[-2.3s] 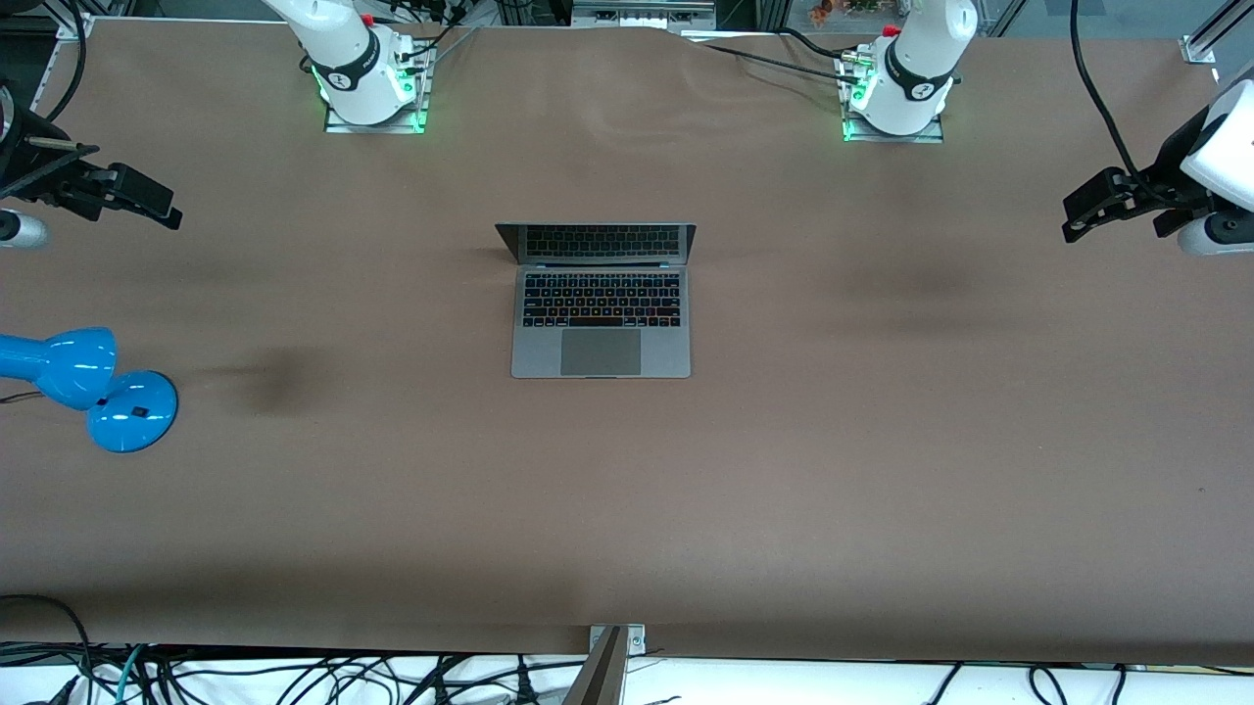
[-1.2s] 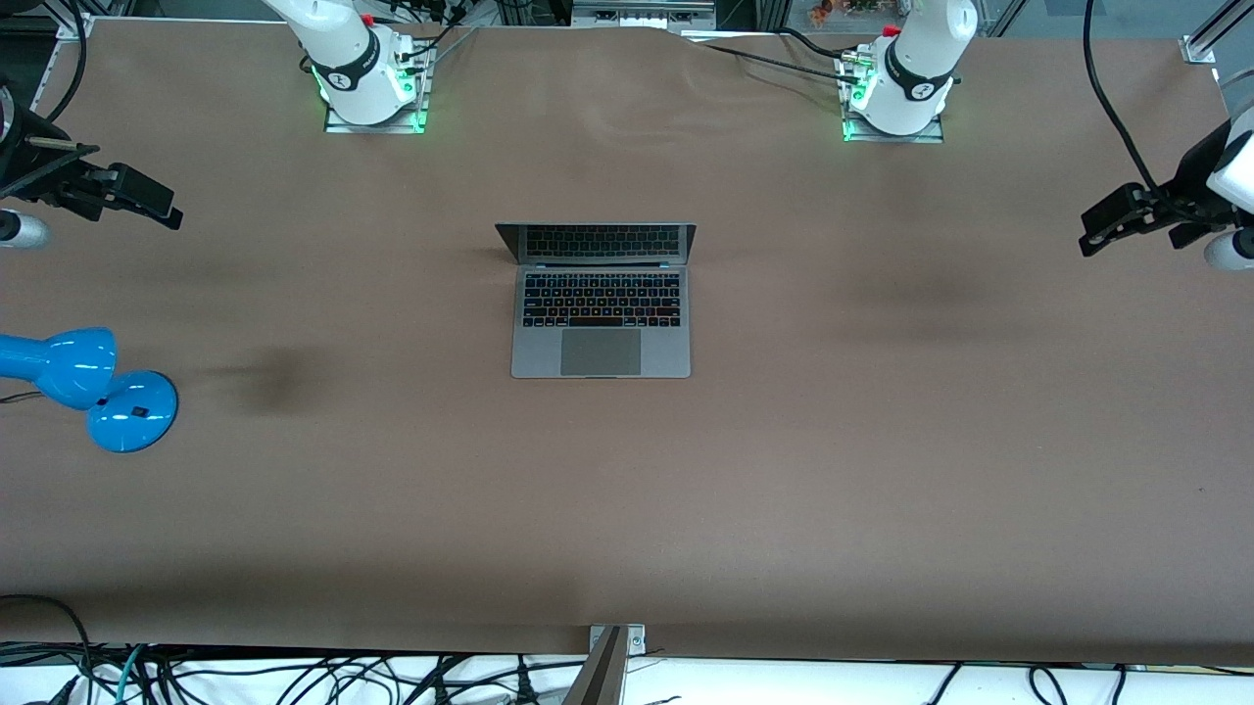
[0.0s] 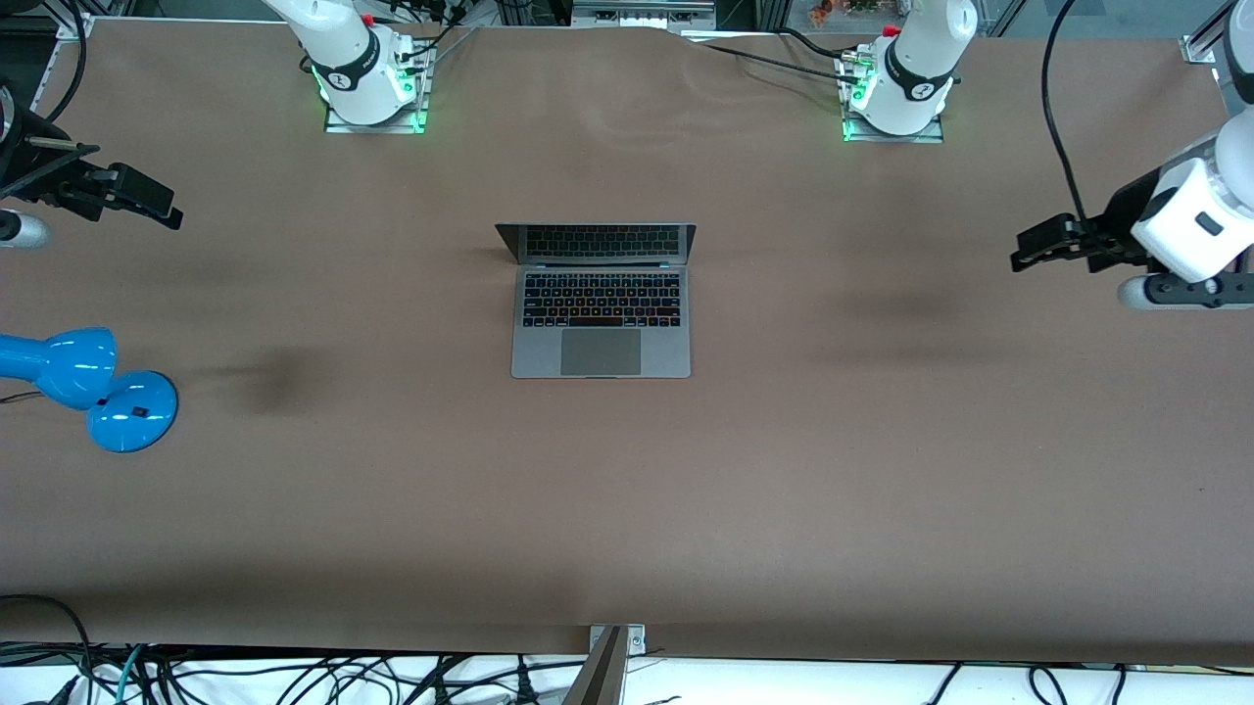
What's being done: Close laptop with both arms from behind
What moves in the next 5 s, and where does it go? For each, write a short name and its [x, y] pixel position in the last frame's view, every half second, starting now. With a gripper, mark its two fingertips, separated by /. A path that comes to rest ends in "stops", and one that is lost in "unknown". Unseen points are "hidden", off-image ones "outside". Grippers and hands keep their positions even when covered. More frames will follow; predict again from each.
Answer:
robot's left gripper: [1014, 263]/[1085, 263] [968, 247]/[1035, 250] [890, 225]/[959, 227] [769, 181]/[834, 178] [704, 168]/[763, 159] [668, 168]/[704, 162] [667, 179]/[667, 179] [671, 196]/[671, 196] [679, 226]/[680, 226] [682, 255]/[682, 255] [686, 286]/[686, 286]
robot's right gripper: [102, 214]/[175, 222] [104, 212]/[177, 219] [201, 174]/[274, 169] [330, 162]/[396, 143] [455, 150]/[517, 144] [504, 154]/[545, 152] [523, 164]/[523, 164] [525, 189]/[526, 189] [526, 231]/[526, 231] [527, 257]/[528, 257] [526, 287]/[527, 287]

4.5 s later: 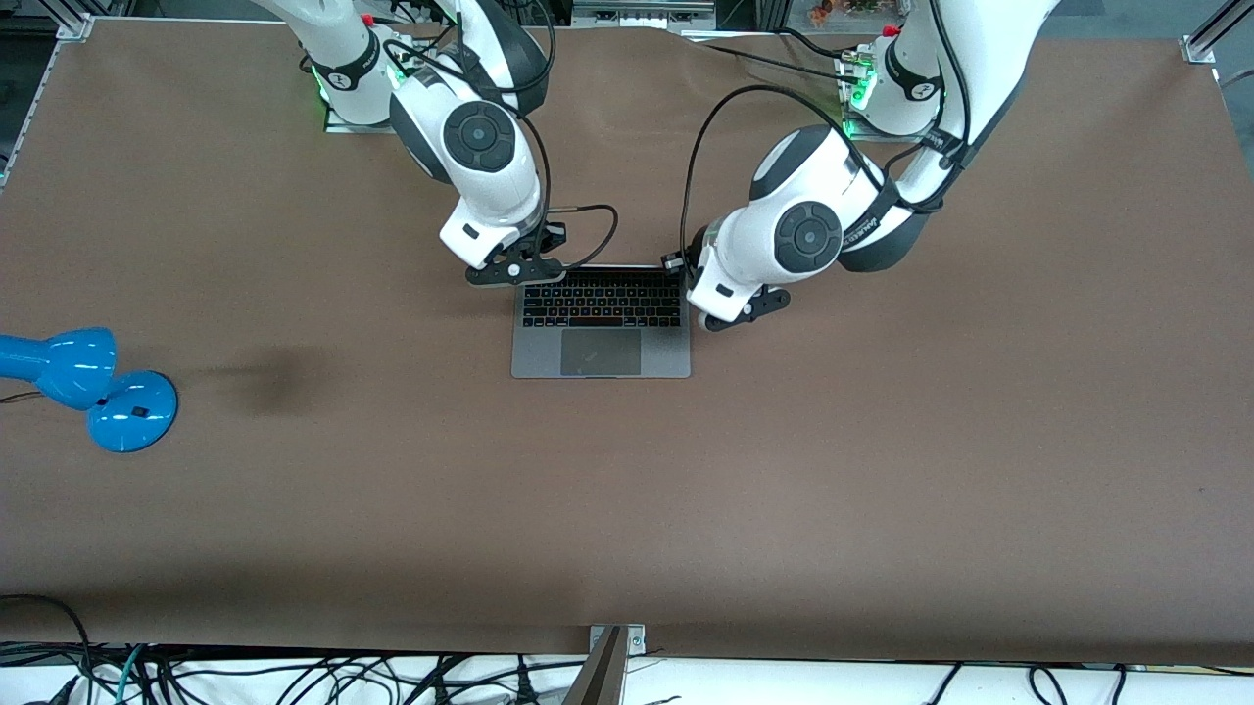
robot's left gripper: [682, 255]/[682, 255] [686, 286]/[686, 286] [684, 301]/[685, 301] [684, 313]/[685, 313] [677, 328]/[678, 328] [682, 339]/[682, 339] [677, 345]/[688, 340] [673, 363]/[714, 344] [704, 343]/[757, 325] [767, 327]/[827, 309] [893, 289]/[963, 279]
robot's right gripper: [527, 257]/[528, 257] [526, 288]/[527, 288] [522, 319]/[523, 319] [525, 348]/[526, 348] [523, 361]/[524, 361] [524, 369]/[525, 369] [516, 388]/[516, 388] [476, 384]/[503, 386] [380, 360]/[442, 368] [261, 362]/[326, 362] [111, 312]/[186, 315]

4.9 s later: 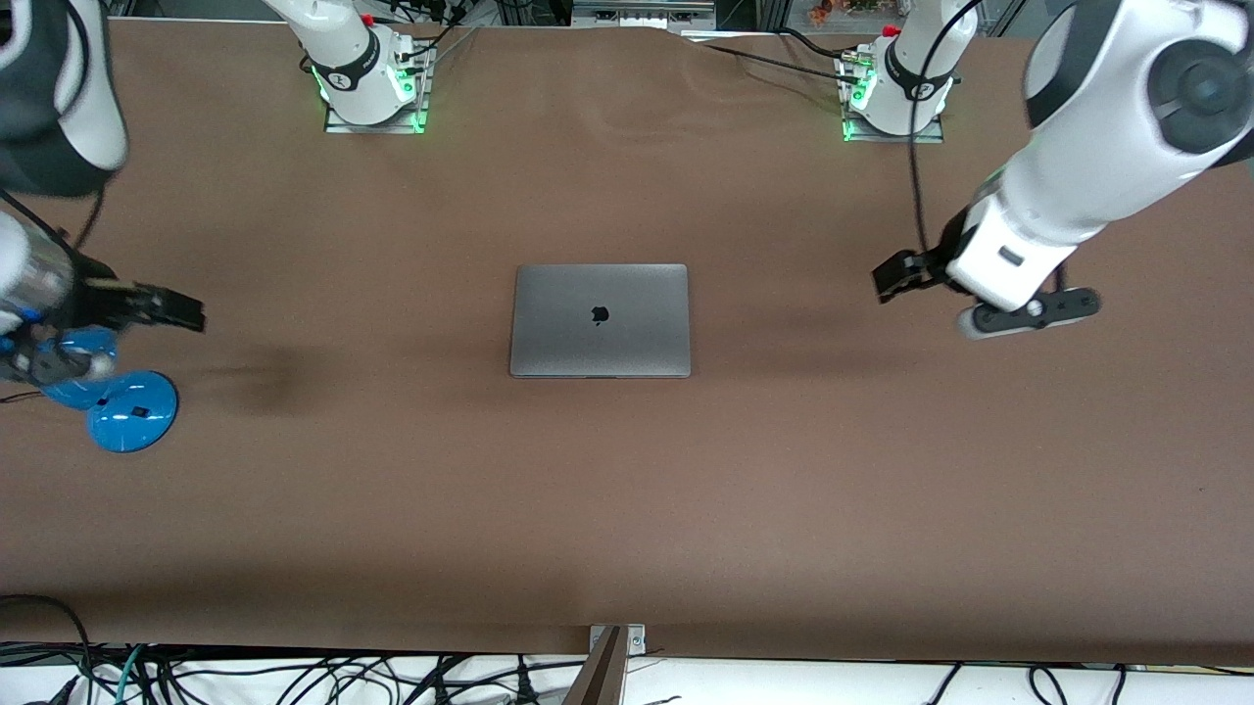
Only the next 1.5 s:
robot's left gripper: [877, 296]/[946, 285] [993, 245]/[1078, 243] [1036, 254]/[1117, 249] [1045, 253]/[1127, 249]
robot's right gripper: [128, 325]/[202, 327] [55, 200]/[136, 206] [82, 222]/[159, 225] [82, 227]/[159, 231]

